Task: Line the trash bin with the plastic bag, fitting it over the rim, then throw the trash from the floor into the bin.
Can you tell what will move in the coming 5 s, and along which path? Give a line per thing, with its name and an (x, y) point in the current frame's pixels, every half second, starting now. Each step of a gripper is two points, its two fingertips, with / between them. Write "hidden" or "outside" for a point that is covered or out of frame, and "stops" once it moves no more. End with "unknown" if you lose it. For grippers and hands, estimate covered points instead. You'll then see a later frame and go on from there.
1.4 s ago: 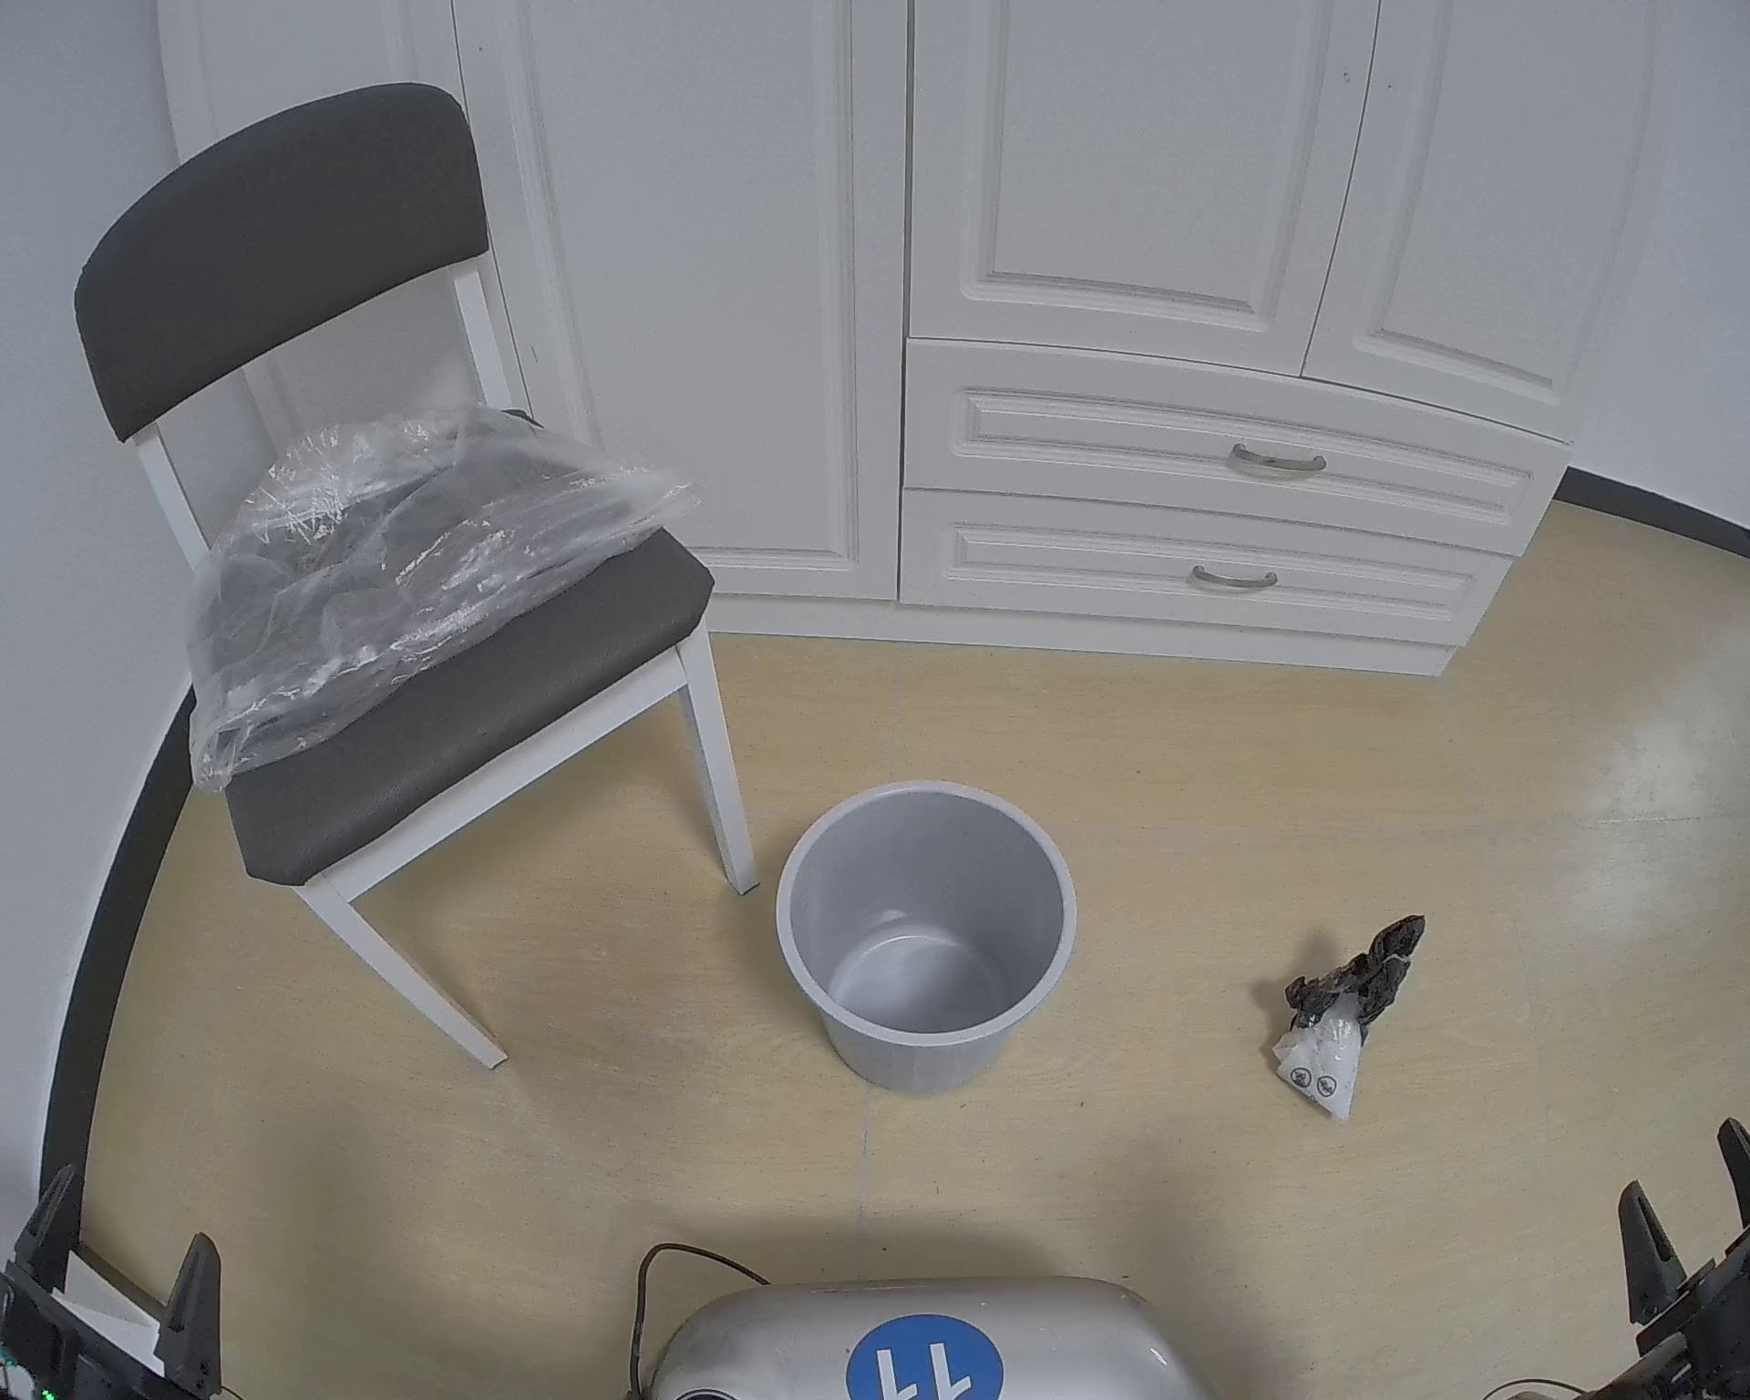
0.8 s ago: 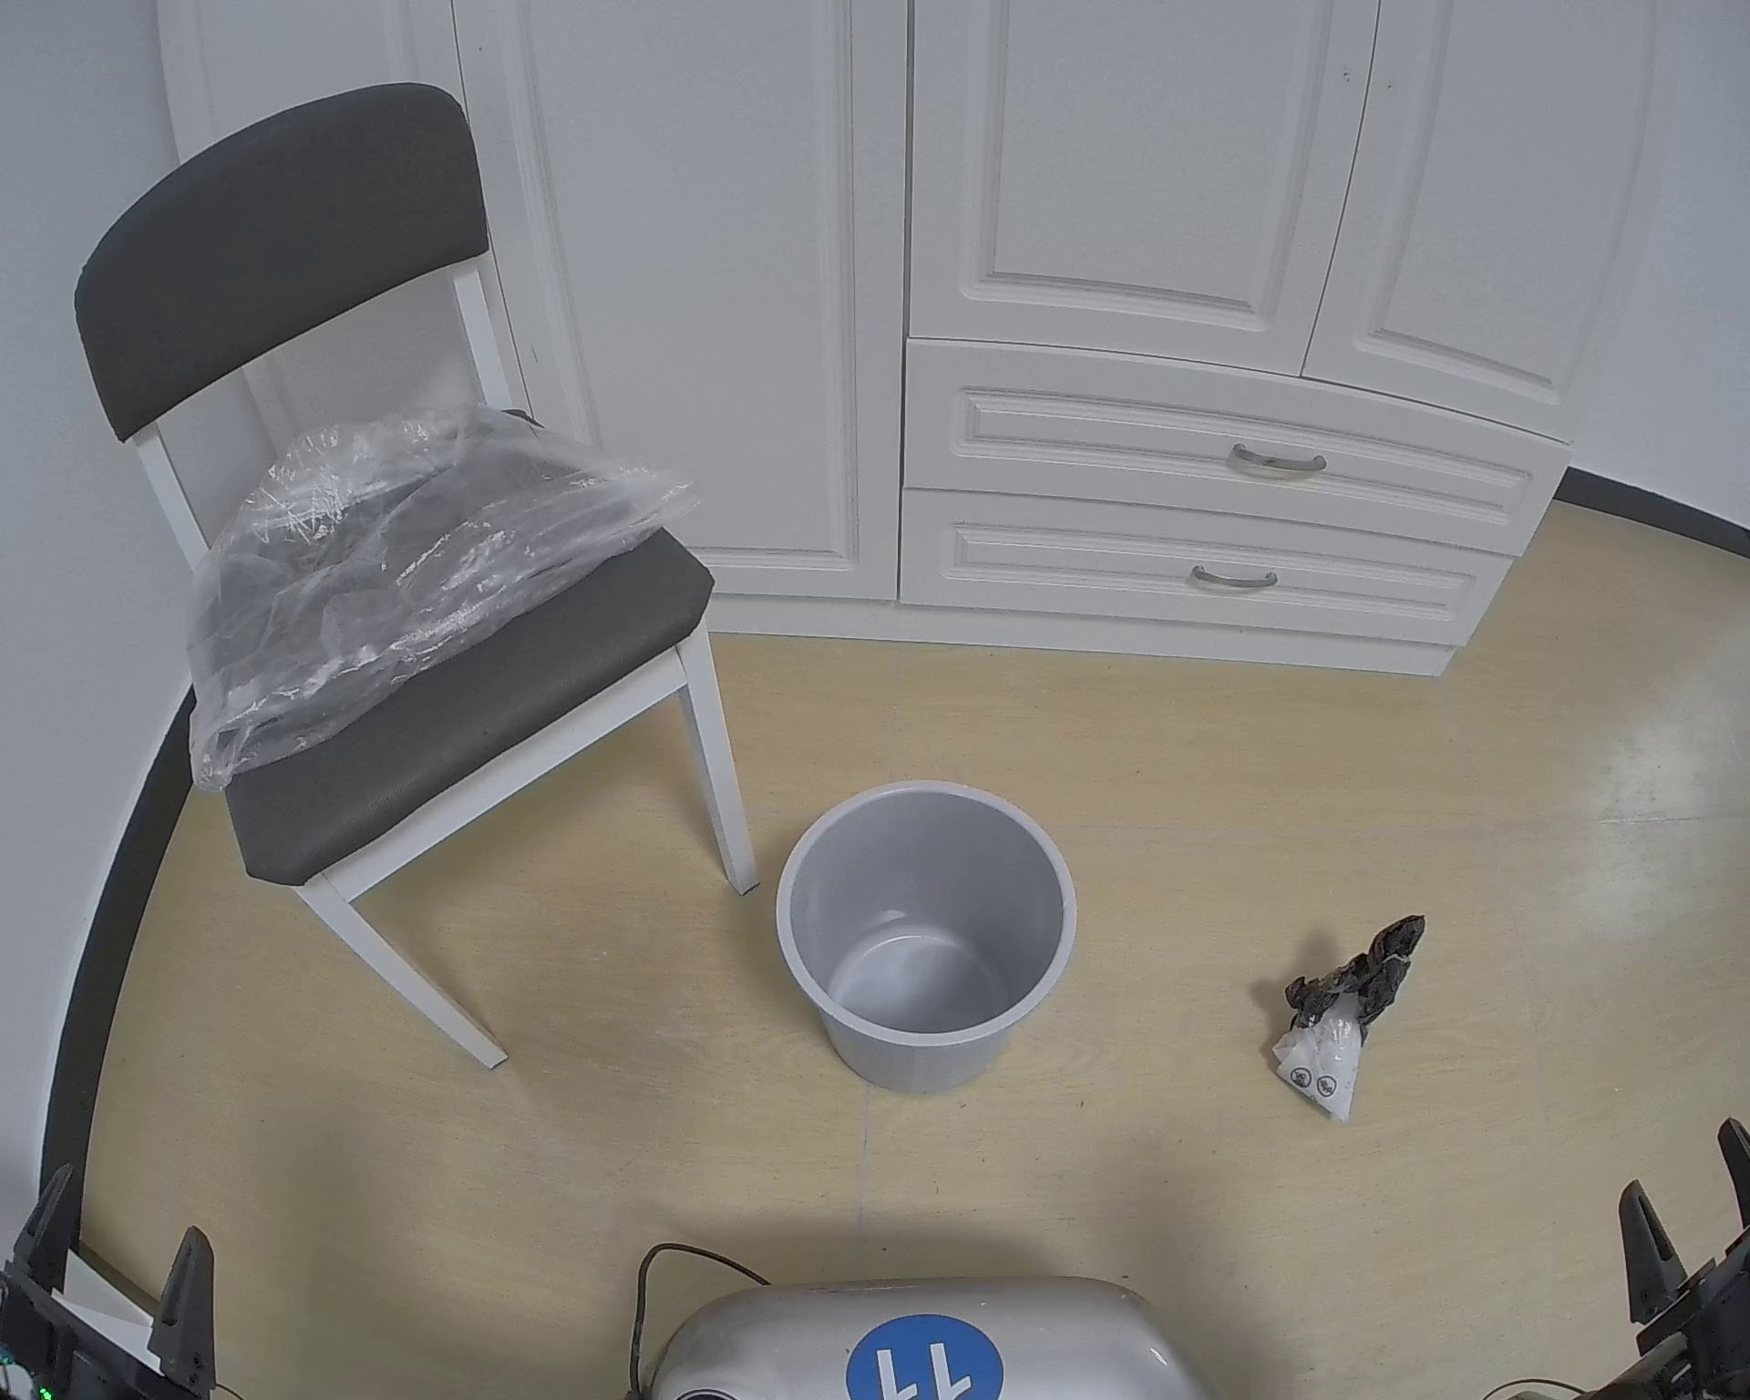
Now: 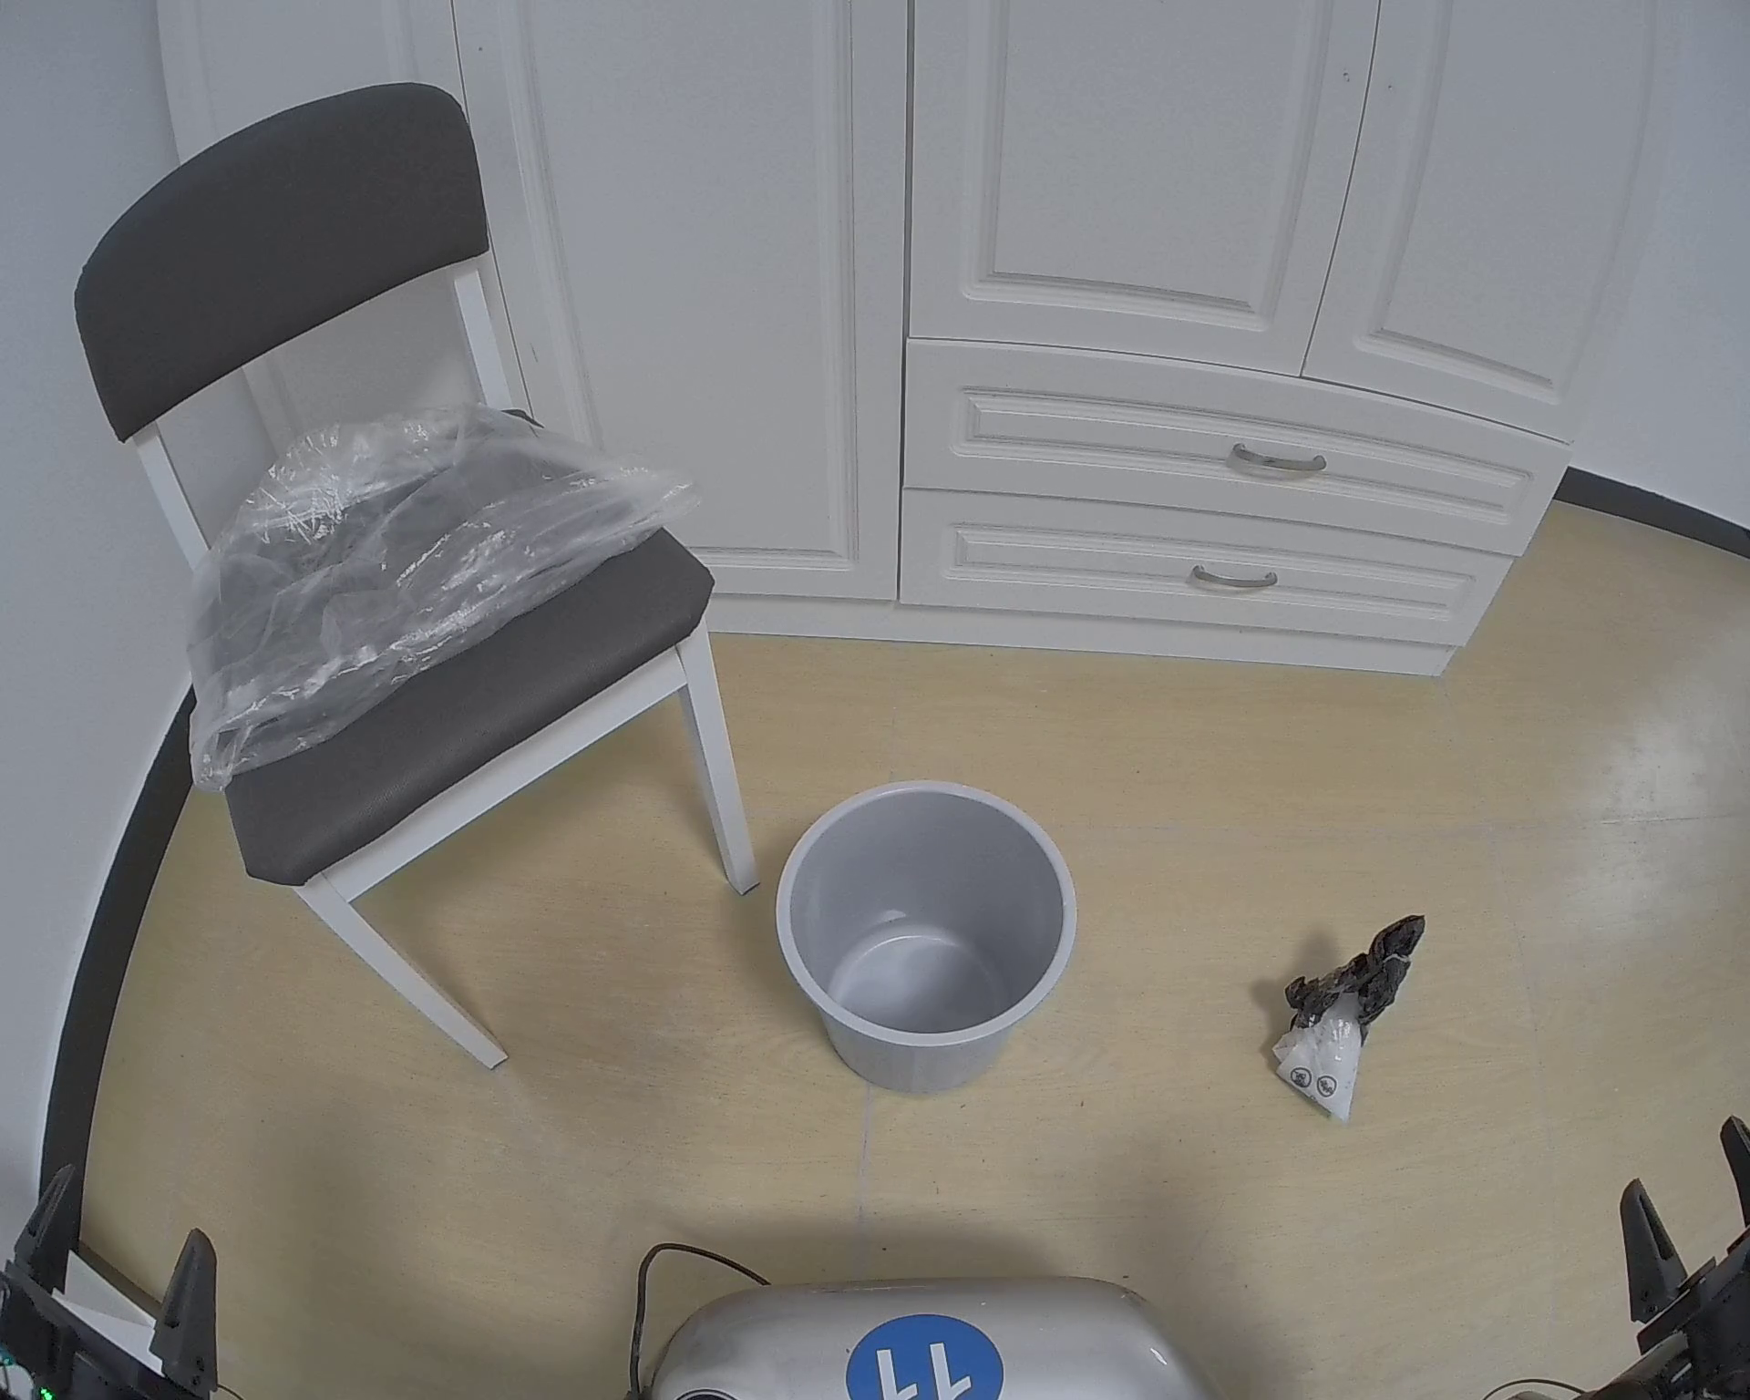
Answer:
robot's left gripper: (78, 1174)/(200, 1235) outside/(81, 1143) outside/(47, 1130) outside/(38, 921) outside/(100, 820) outside/(118, 843) (20, 684)/(157, 754) (82, 688)/(212, 764) (80, 767)/(200, 833) (93, 733)/(207, 777) (112, 748)/(224, 767)
robot's right gripper: (1634, 1186)/(1726, 1126) (1633, 1187)/(1725, 1126) (1708, 1121)/outside (1735, 773)/outside (1647, 674)/(1721, 702) (1635, 620)/(1711, 649) (1604, 648)/(1684, 676) (1584, 671)/(1668, 696) (1553, 692)/(1640, 719) (1560, 679)/(1645, 712) (1578, 656)/(1662, 695)

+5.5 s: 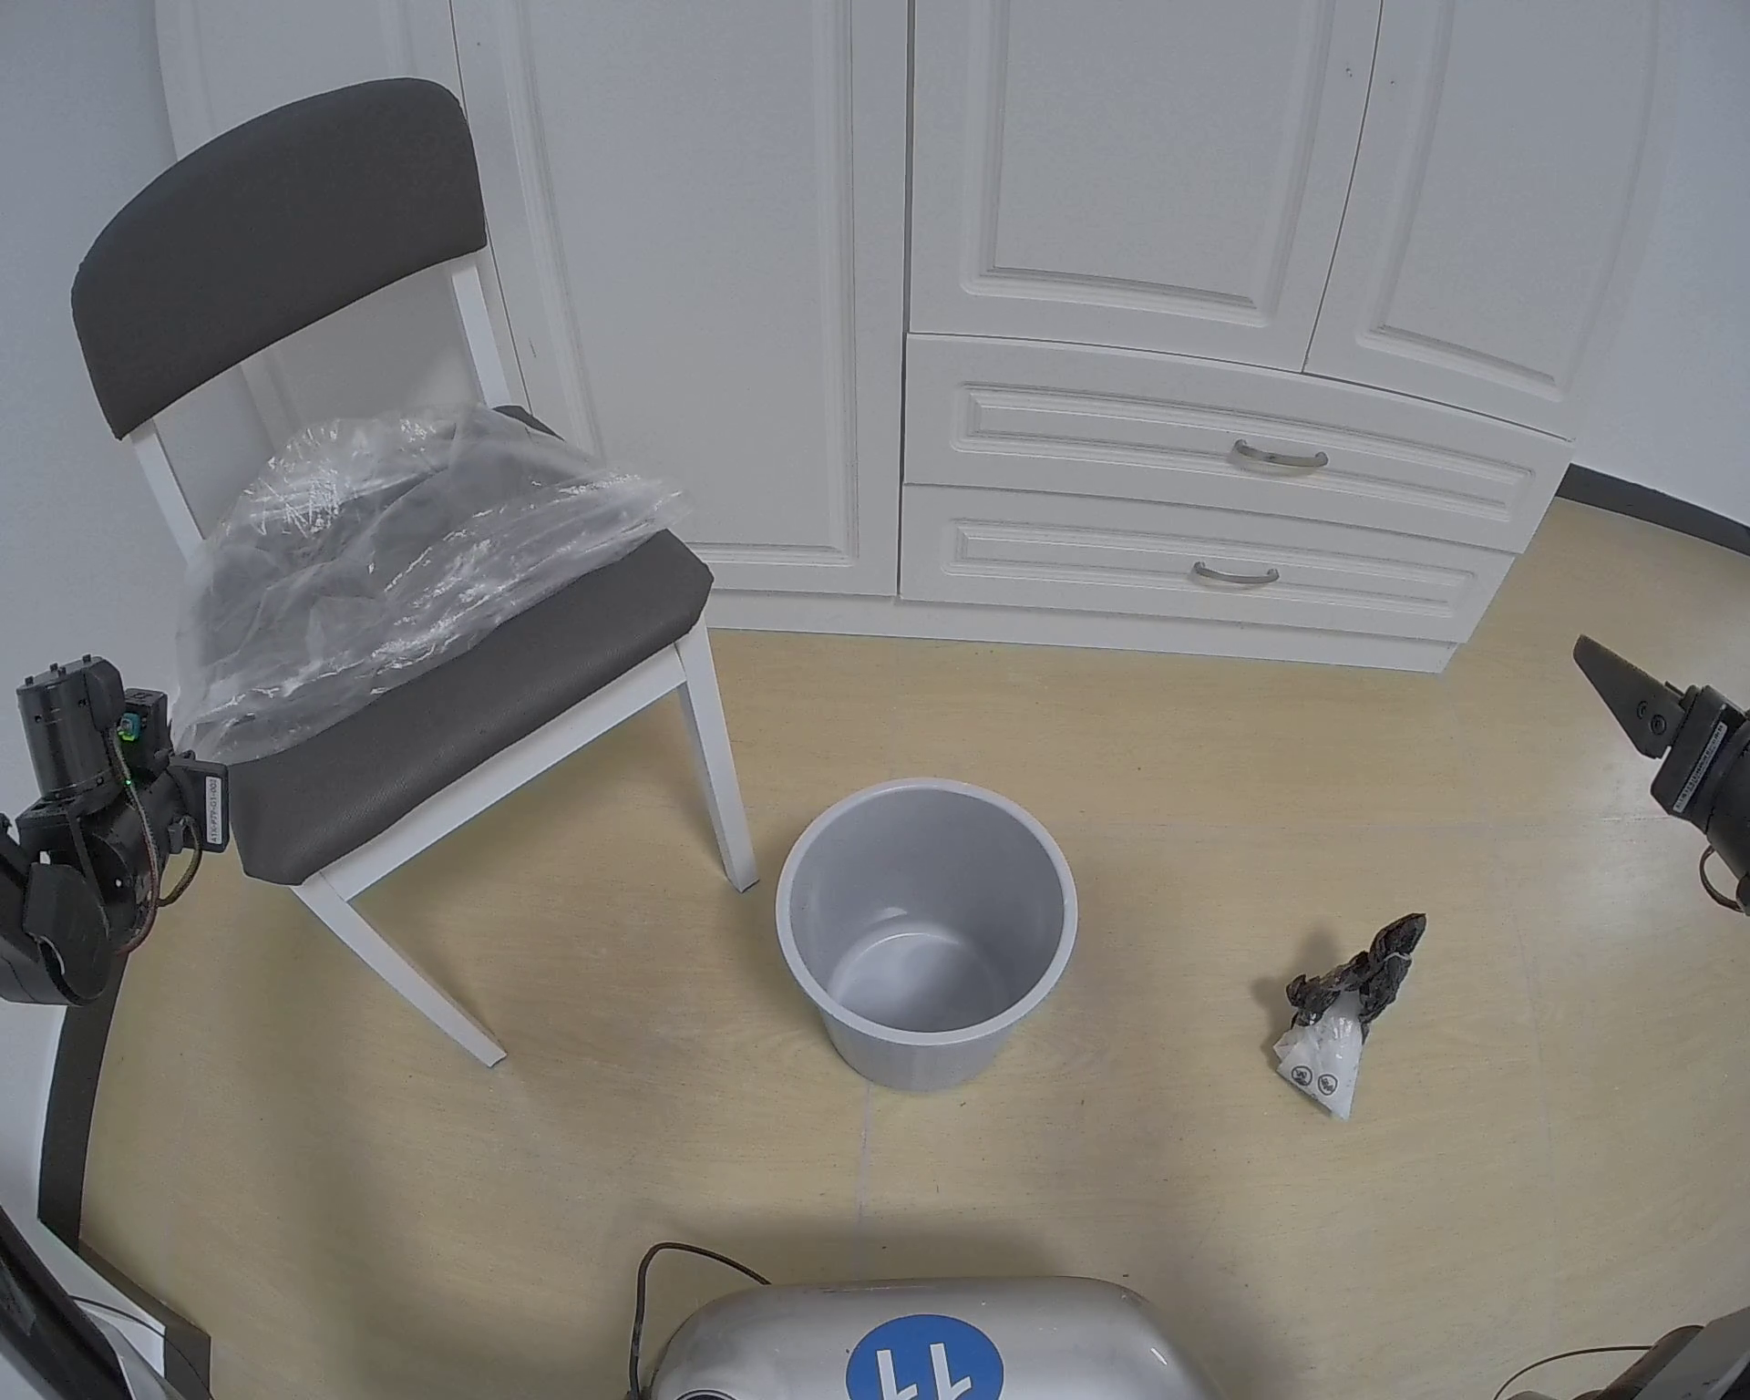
clear plastic bag: (394, 566) (419, 569) (445, 572) (470, 574) (470, 651) (470, 727) (478, 831) (490, 954) (540, 1078) (600, 1203) (579, 1266)
robot's left gripper: (177, 757)/(187, 759) (186, 717)/(193, 718) (236, 648)/(244, 649) (314, 584)/(323, 586) (328, 552)/(337, 555) (356, 526)/(365, 531) (399, 635)/(406, 643) (311, 724)/(315, 736) (338, 1206)/(341, 1237) (316, 1243)/(319, 1273) (187, 1134)/(186, 1169)
robot's right gripper: (1585, 646)/(1665, 691) (1579, 649)/(1661, 688) (1539, 674)/(1630, 702) (1546, 689)/(1638, 707) (1493, 723)/(1592, 727) (1456, 719)/(1558, 716) (1384, 816)/(1491, 792) (1260, 871)/(1389, 828) (1182, 838)/(1317, 832) (1122, 1054)/(1264, 1000) (1126, 1324)/(1238, 1186)

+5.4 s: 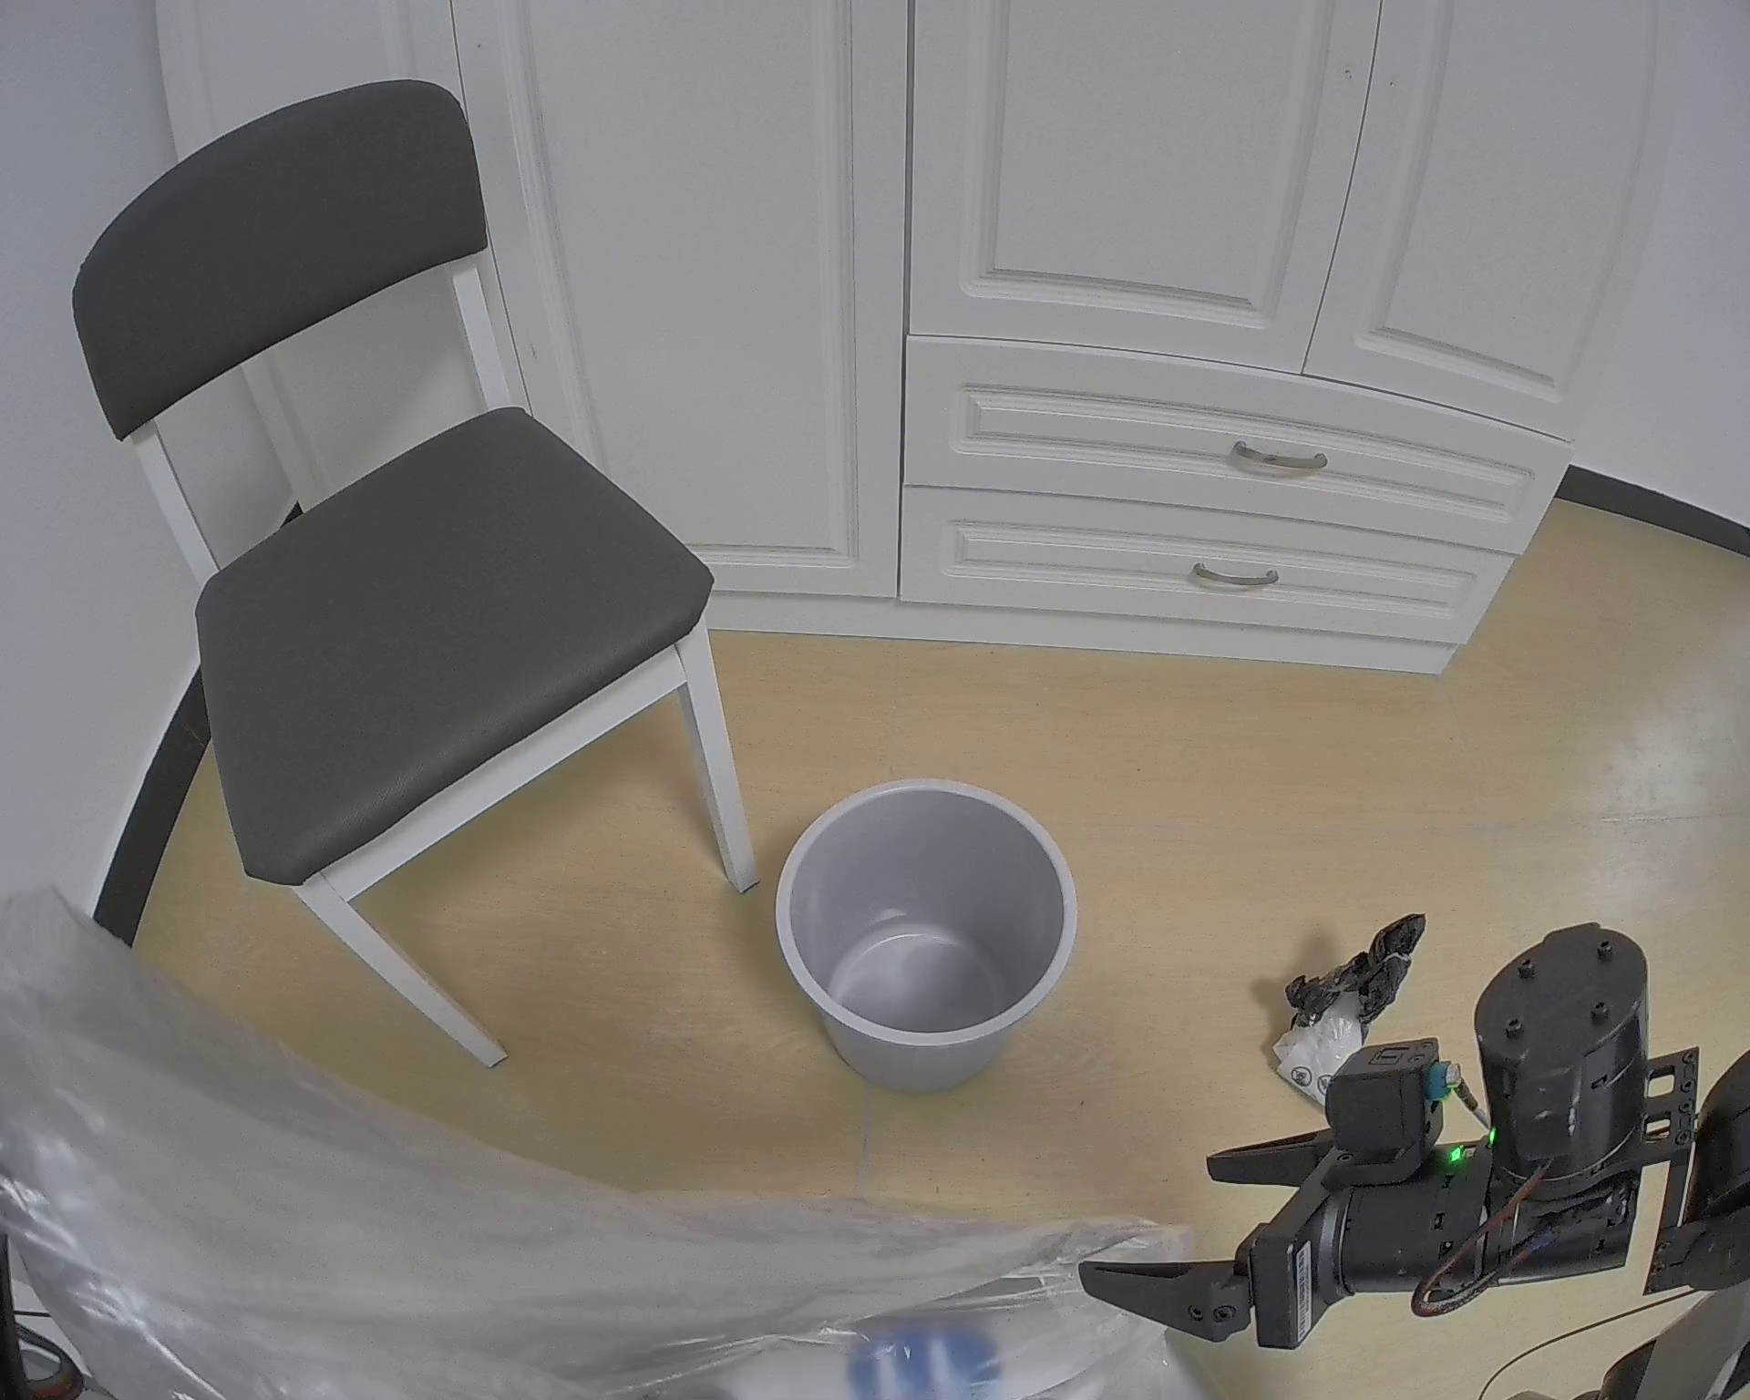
clear plastic bag: (520, 1285) (523, 1244) (532, 1210) (544, 1211) (558, 1220) (561, 1220) (801, 1173) (1007, 1085) (1059, 1031) (1033, 1029) (1007, 1031)
robot's left gripper: outside outside outside outside outside outside (299, 1242)/(297, 1277) (744, 1074)/(754, 1090) (667, 1007)/(677, 1018) (542, 855)/(551, 862) (521, 867)/(530, 874)
robot's right gripper: (1091, 1270)/(1213, 1166) (1076, 1264)/(1201, 1168) (1032, 1167)/(1162, 1098) (1043, 1118)/(1177, 1057) (1075, 1108)/(1206, 1040) (1140, 1096)/(1147, 1092) (1235, 978)/(1241, 974) (1390, 837)/(1396, 834) (1454, 775)/(1459, 772) (1493, 850)/(1498, 845) (1487, 875)/(1493, 870)

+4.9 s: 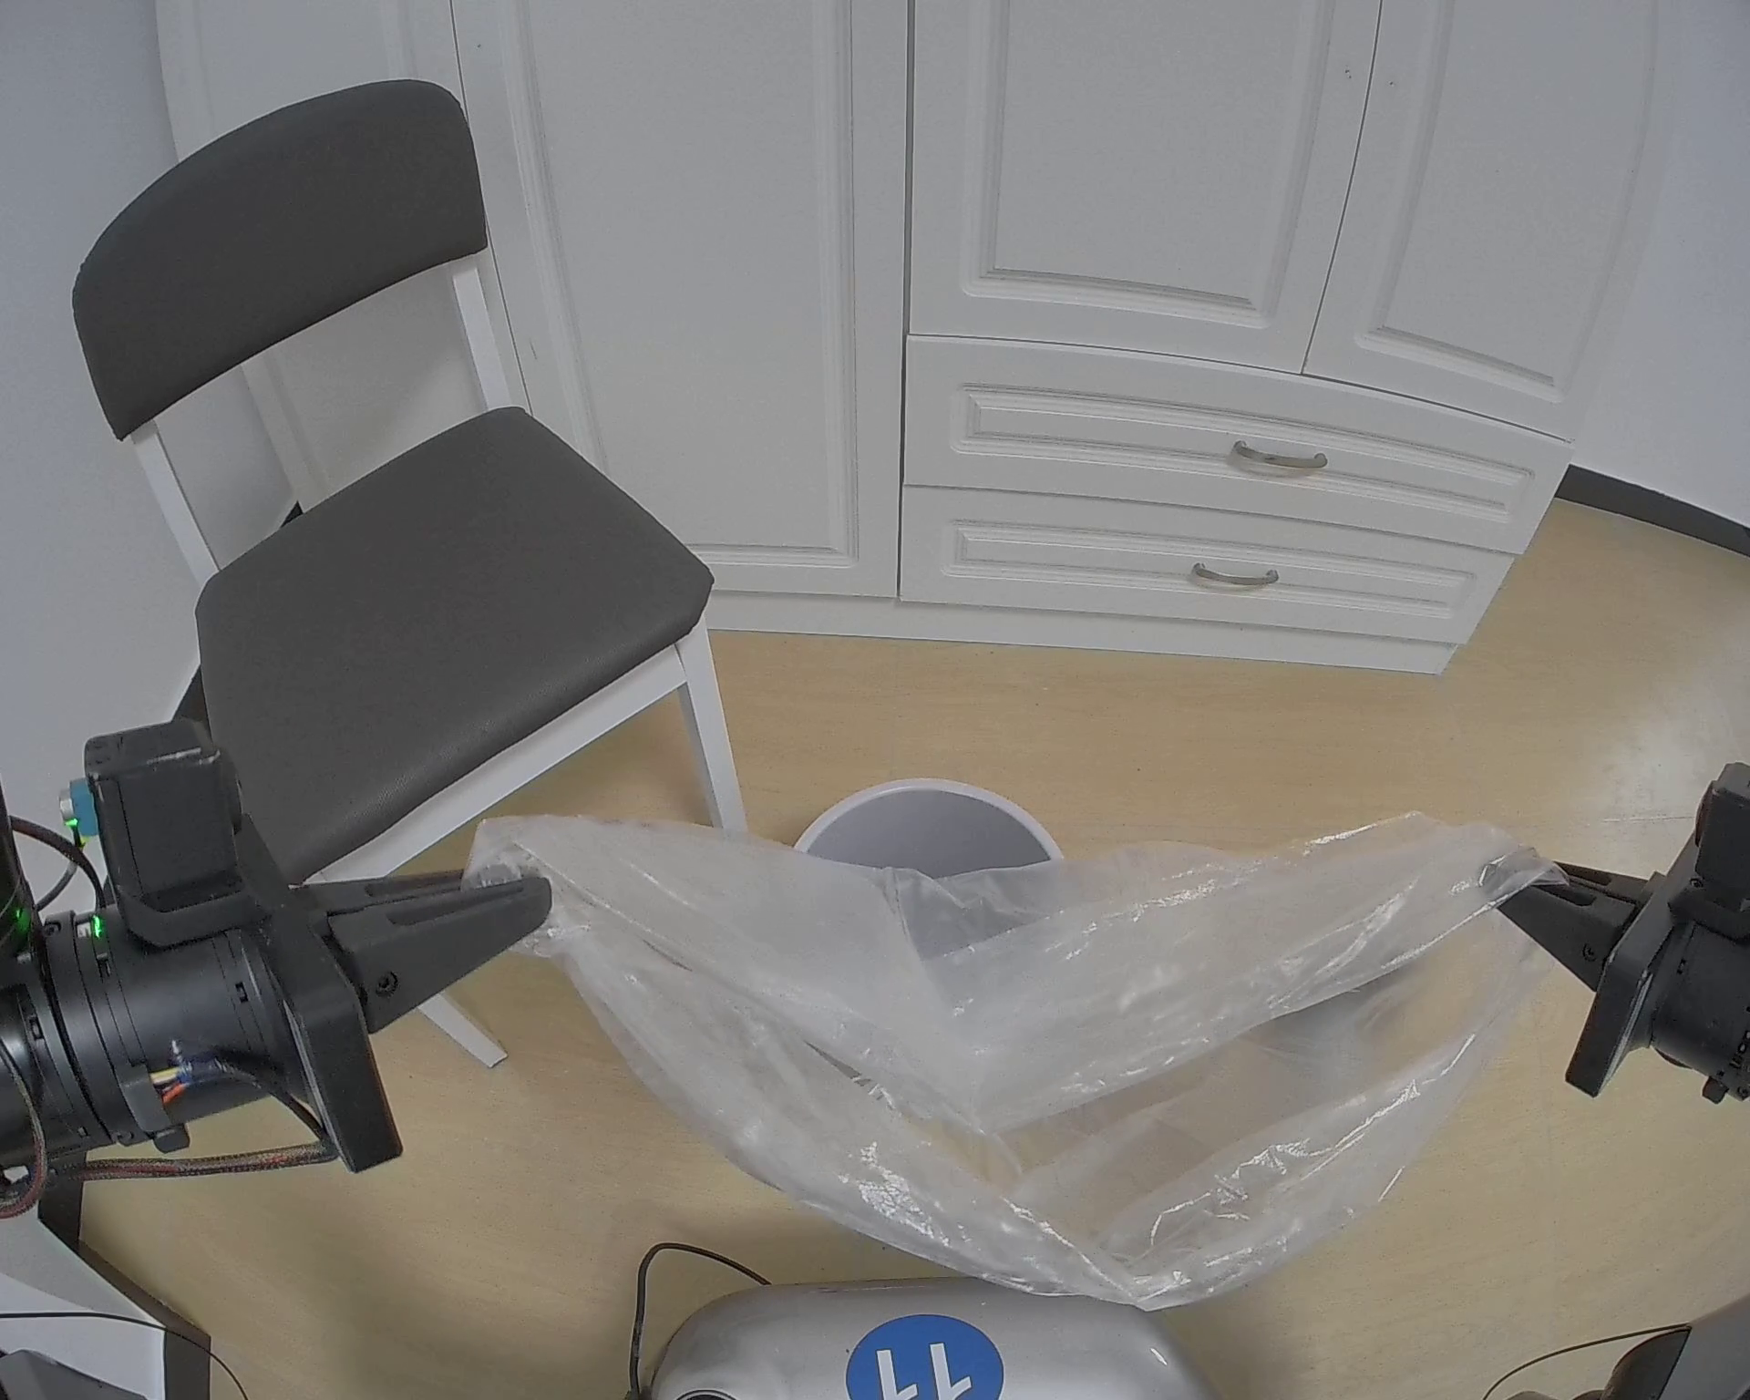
clear plastic bag: (1017, 1034) (965, 1020) (943, 977) (977, 998) (998, 1040) (989, 1075) (969, 1099) (962, 1066) (932, 1016) (888, 961) (845, 905)
robot's left gripper: (531, 883)/(540, 890) (503, 840)/(512, 846) (466, 818)/(475, 823) (494, 826)/(503, 832) (689, 845)/(699, 853) (771, 835)/(782, 842) (800, 865)/(811, 872) (770, 810)/(781, 816) (808, 720)/(822, 722) (857, 642)/(870, 640) (844, 604)/(854, 600)
robot's right gripper: (1492, 873)/(1497, 868) (1459, 900)/(1466, 895) (1476, 890)/(1483, 886) (1464, 906)/(1471, 901) (1379, 853)/(1385, 847) (1275, 953)/(1282, 946) (1252, 963)/(1259, 957) (1258, 883)/(1265, 879) (1206, 861)/(1214, 858) (1144, 828)/(1152, 828) (1043, 782)/(1051, 785)

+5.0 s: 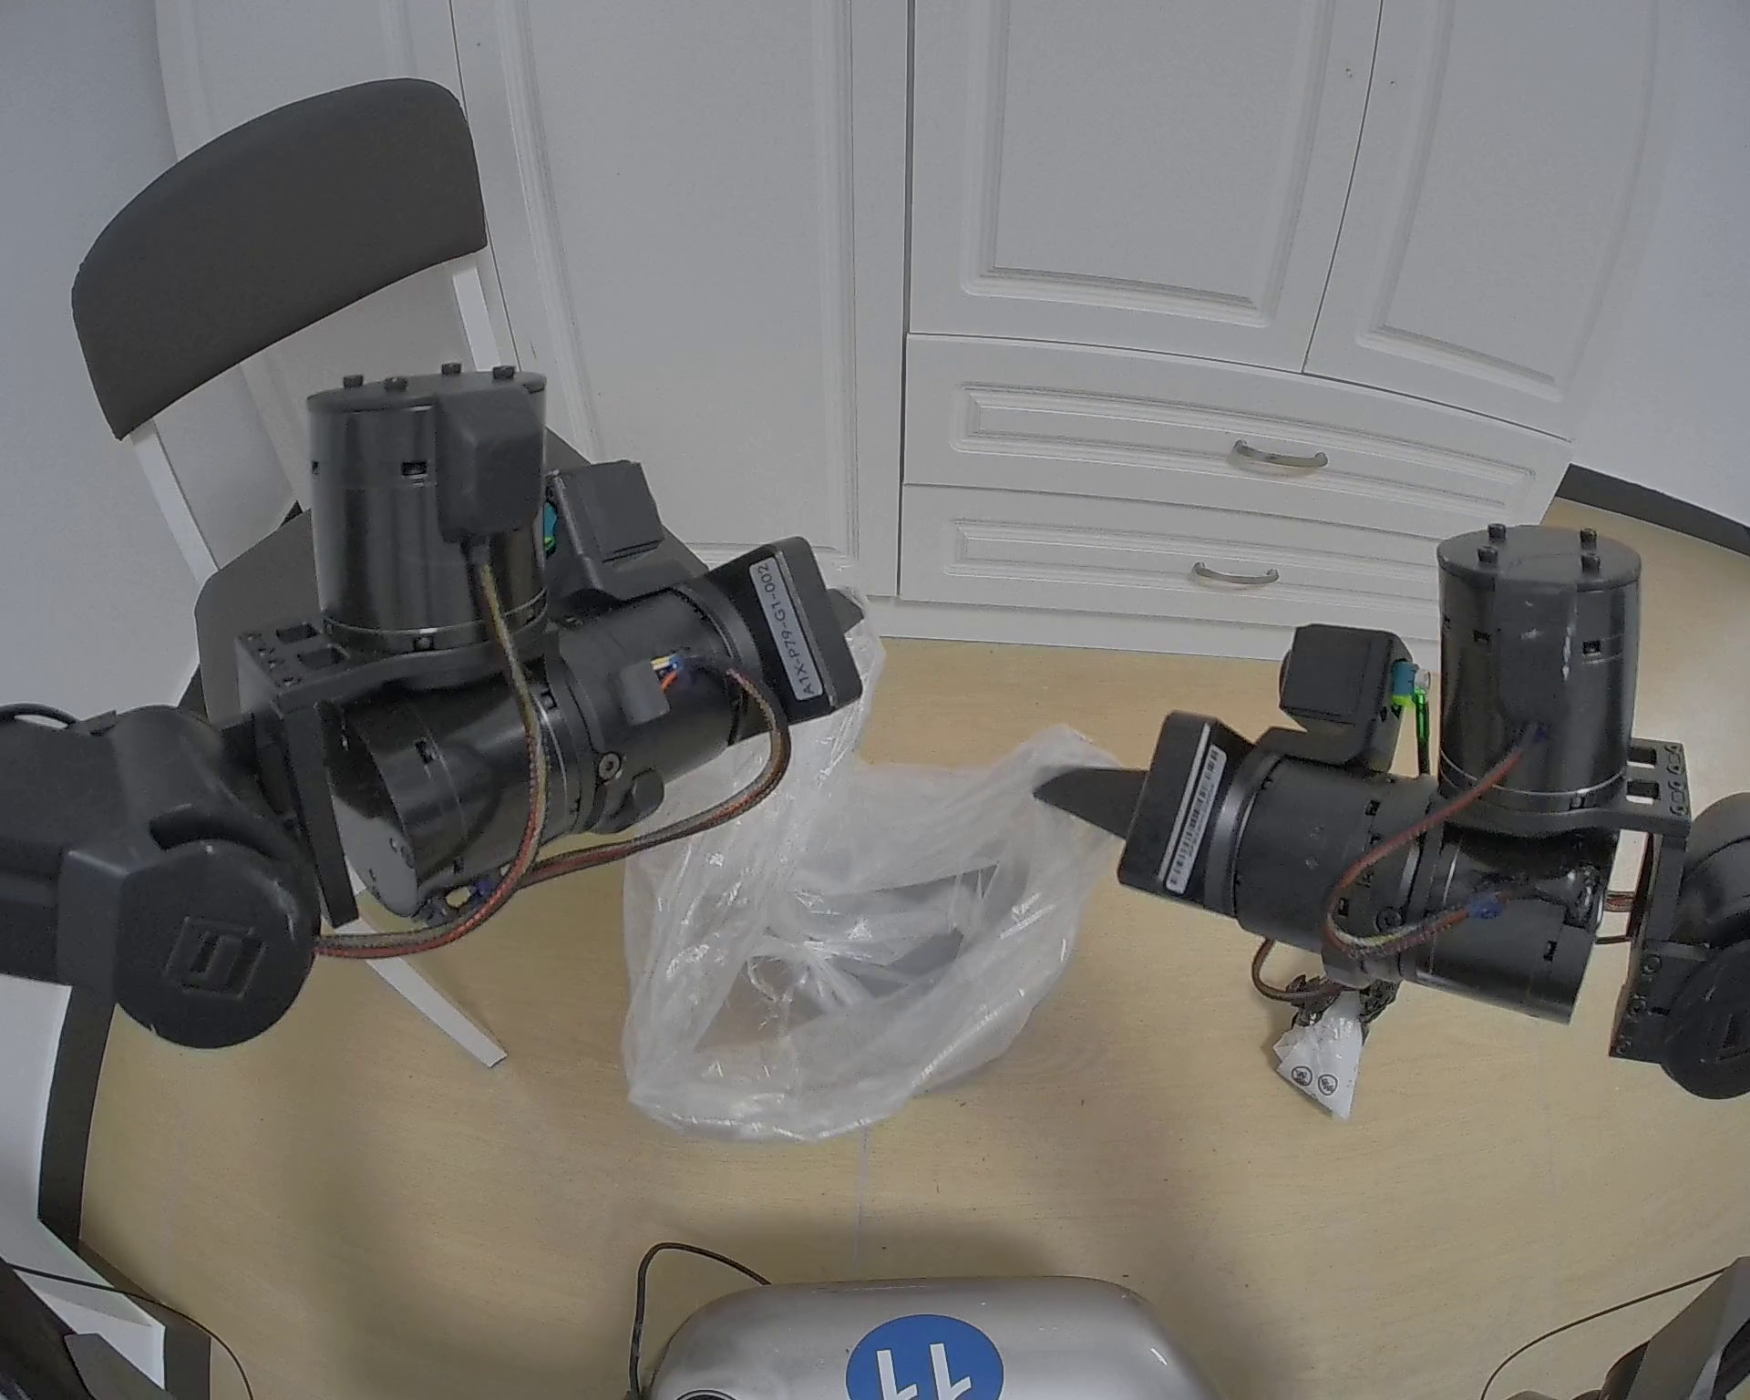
clear plastic bag: (845, 905) (861, 870) (920, 876) (953, 896) (959, 890) (1012, 867) (1038, 859) (1011, 896) (975, 920) (940, 924) (928, 939)
robot's left gripper: (844, 604)/(854, 600) (896, 598)/(905, 594) (1011, 712)/(1019, 709) (996, 735)/(1003, 731) (954, 772)/(960, 768) (983, 808)/(989, 804) (1005, 842)/(1011, 839) (1005, 908)/(1012, 905) (996, 974)/(1003, 972) (963, 930)/(970, 927) (915, 884)/(921, 881)
robot's right gripper: (1043, 782)/(1051, 785) (1028, 781)/(1035, 784) (1056, 787)/(1061, 791) (1070, 811)/(1074, 814) (1029, 826)/(1033, 829) (1155, 729)/(1158, 733) (1188, 703)/(1190, 707) (1147, 738)/(1150, 742) (1093, 758)/(1096, 761) (1065, 758)/(1068, 761) (1029, 798)/(1032, 801)

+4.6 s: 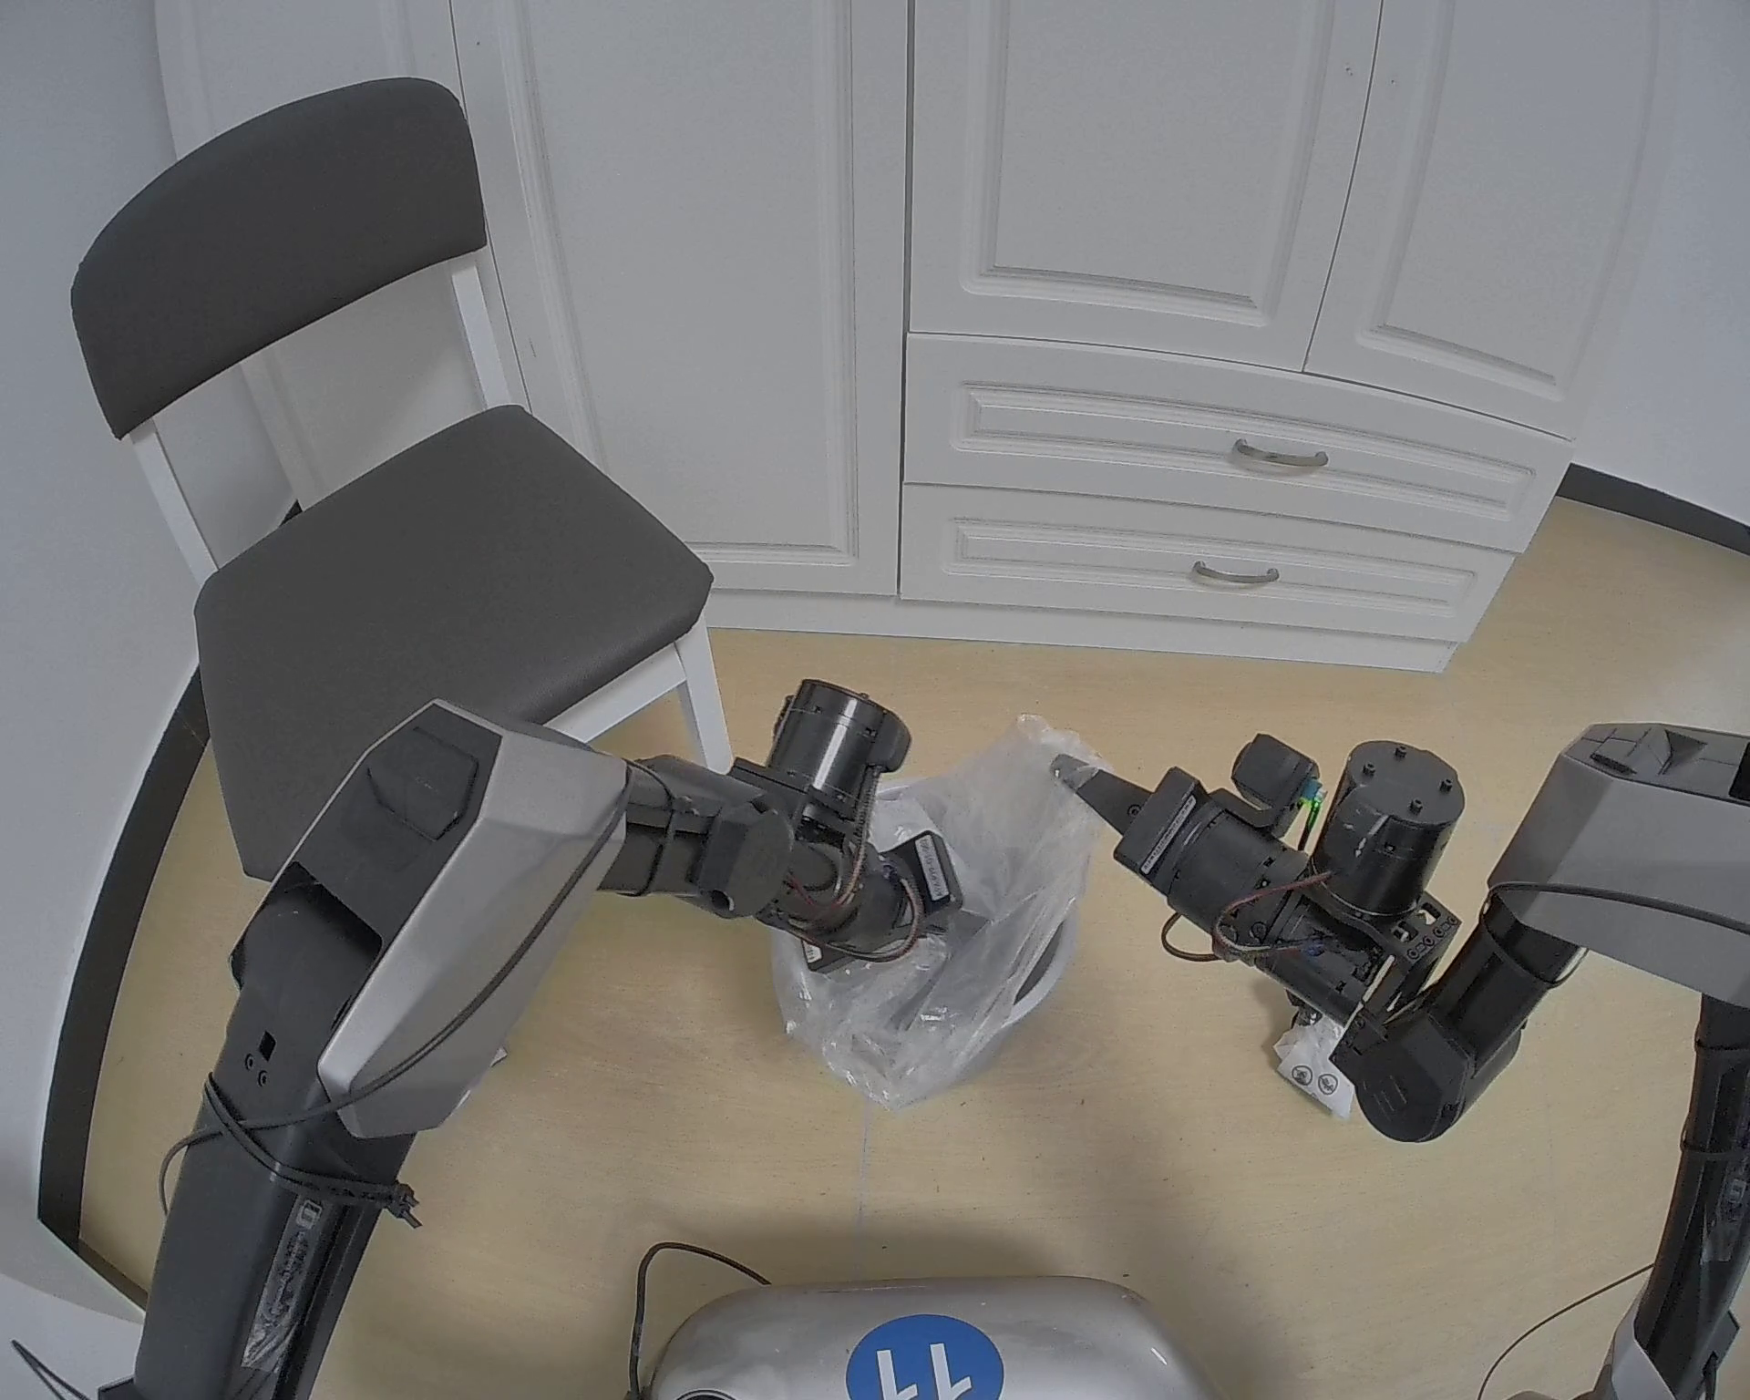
clear plastic bag: (932, 924) (926, 942) (927, 959) (944, 956) (946, 955) (941, 964) (936, 975) (931, 985) (925, 989) (923, 981) (922, 959)
robot's left gripper: (937, 926)/(943, 923) (904, 873)/(911, 869) (920, 827)/(926, 823) (940, 832)/(946, 829) (920, 869)/(926, 866) (884, 874)/(890, 871) (842, 880)/(848, 877) (755, 885)/(760, 882) (687, 946)/(693, 945) (679, 942)/(685, 940) (671, 920)/(676, 918)
robot's right gripper: (1059, 767)/(1062, 769) (1026, 804)/(1029, 807) (1017, 865)/(1021, 867) (1077, 870)/(1081, 872) (1105, 862)/(1108, 864) (1086, 887)/(1090, 888) (1085, 895)/(1089, 897) (1106, 938)/(1111, 937) (1128, 1001)/(1133, 999) (1145, 988)/(1150, 987) (1155, 969)/(1160, 968)

